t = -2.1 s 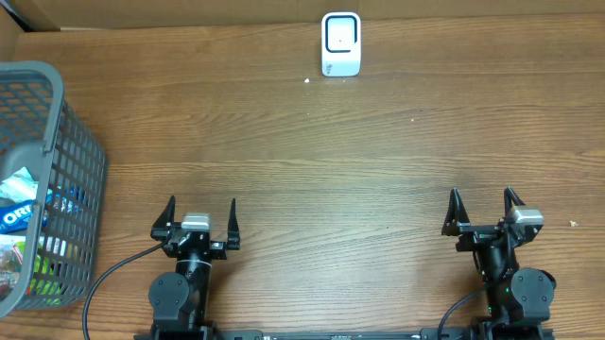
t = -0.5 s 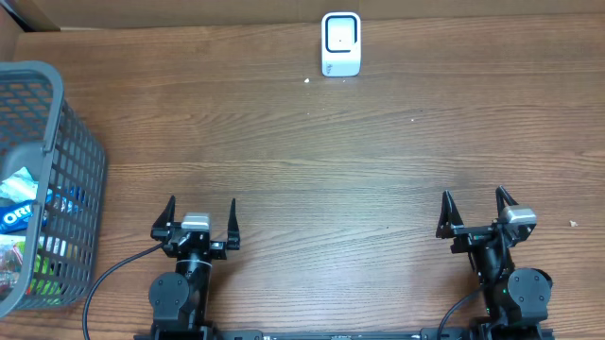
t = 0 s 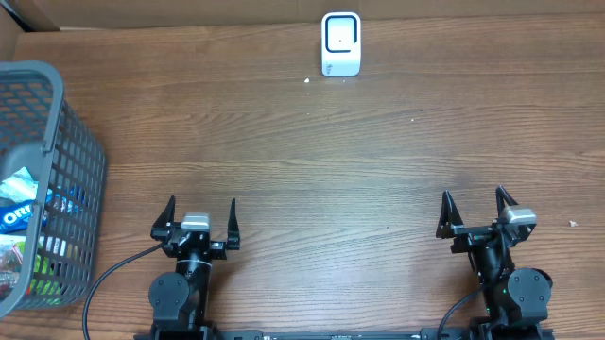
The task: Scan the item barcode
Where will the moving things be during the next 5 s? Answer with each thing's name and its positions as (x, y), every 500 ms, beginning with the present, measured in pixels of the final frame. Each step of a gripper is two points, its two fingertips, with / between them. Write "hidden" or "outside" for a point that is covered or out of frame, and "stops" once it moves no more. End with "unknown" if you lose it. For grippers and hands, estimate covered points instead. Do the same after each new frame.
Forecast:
robot's left gripper: (177, 199)/(229, 202) (177, 198)/(229, 202) (182, 198)/(233, 203) (175, 195)/(231, 204) (177, 166)/(234, 180) (173, 113)/(233, 131) (186, 108)/(240, 118) (139, 123)/(199, 109) outside/(25, 132) outside outside
robot's right gripper: (446, 192)/(496, 188) (445, 192)/(495, 188) (445, 192)/(495, 187) (453, 190)/(505, 185) (466, 188)/(524, 179) (455, 135)/(512, 128) (440, 93)/(494, 91) (436, 103)/(488, 101) (436, 106)/(487, 105) (434, 108)/(485, 107) (431, 112)/(481, 111)

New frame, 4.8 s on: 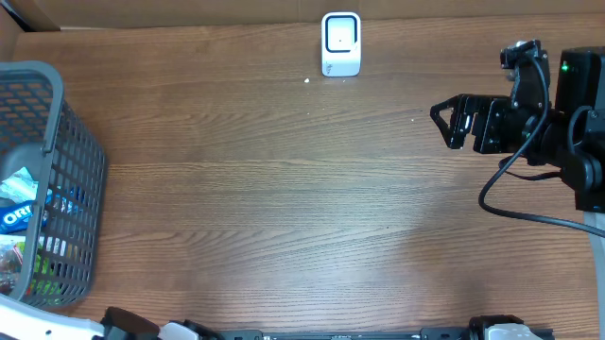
green snack bag: (19, 267) (19, 267) (19, 267) (19, 267) (21, 264) (21, 261) (21, 259) (21, 259) (22, 264) (18, 260) (86, 222)
robot's left gripper: outside outside outside (13, 269)/(21, 222) (41, 259)/(42, 256) outside outside (18, 295)/(23, 245) (24, 294)/(26, 260) (34, 271)/(34, 270) outside
robot's right gripper: (432, 112)/(482, 111) (428, 114)/(477, 114) (428, 111)/(477, 111) (428, 111)/(477, 111) (427, 111)/(476, 111) (426, 111)/(475, 111) (426, 109)/(475, 110) (426, 109)/(474, 110) (421, 111)/(468, 113) stops

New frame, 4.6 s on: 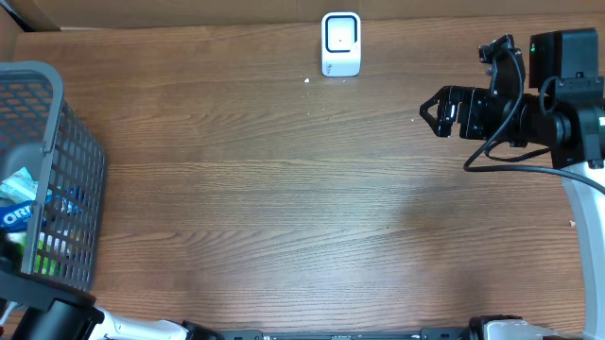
green snack bag: (17, 259) (103, 213) (189, 168) (286, 147) (316, 161) (323, 164) (326, 164) stops
robot's left gripper: (18, 255)/(18, 255) outside (170, 102)/(171, 102) (288, 141)/(288, 141) (316, 158)/(320, 157) (293, 124)/(338, 118) (151, 75)/(207, 48) outside outside (2, 222)/(12, 176) (21, 218)/(35, 177)

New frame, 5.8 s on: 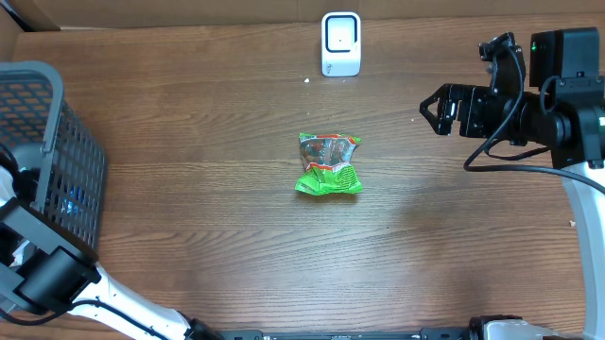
blue Oreo pack: (40, 211) (40, 211) (40, 211) (30, 206) (12, 159) (66, 139) (168, 153) (269, 167) stops
robot's left gripper: (46, 230)/(60, 192) (55, 230)/(65, 202) (61, 219)/(62, 218) (65, 223)/(65, 222) outside (156, 105)/(157, 105) (260, 159)/(261, 159) (248, 155)/(269, 158) (123, 105)/(171, 89) outside outside

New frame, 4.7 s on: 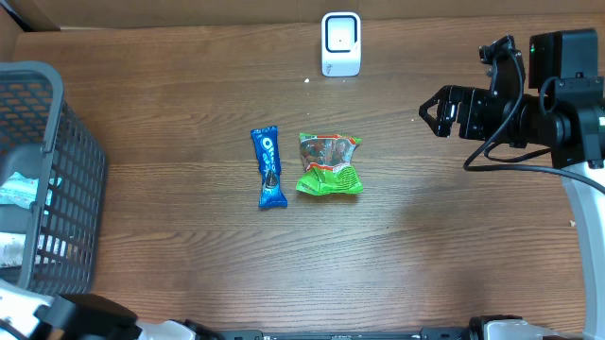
white tube with gold cap: (20, 249) (21, 249) (22, 249) (20, 249) hidden (113, 59) (173, 99) (217, 145) (223, 176) stops
robot's left gripper: outside (6, 259)/(15, 212) (43, 271)/(52, 230) (57, 255)/(58, 253) (33, 222)/(33, 221) (22, 102)/(23, 101) (202, 123)/(206, 122) (215, 182)/(230, 179) (203, 165)/(229, 160) (107, 89)/(167, 63) outside

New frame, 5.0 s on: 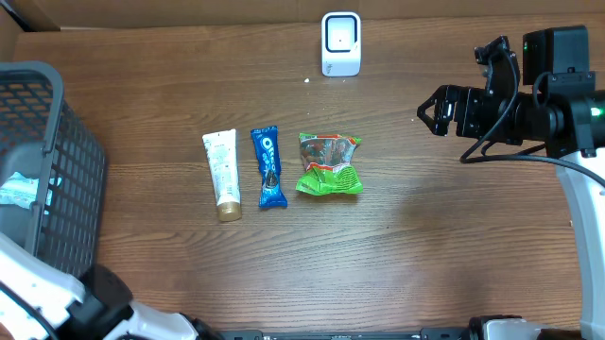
robot's left gripper: outside outside/(16, 149) (9, 205)/(33, 165) (16, 211)/(41, 174) (29, 211)/(50, 177) (15, 179)/(40, 140) outside outside outside outside outside/(11, 44)

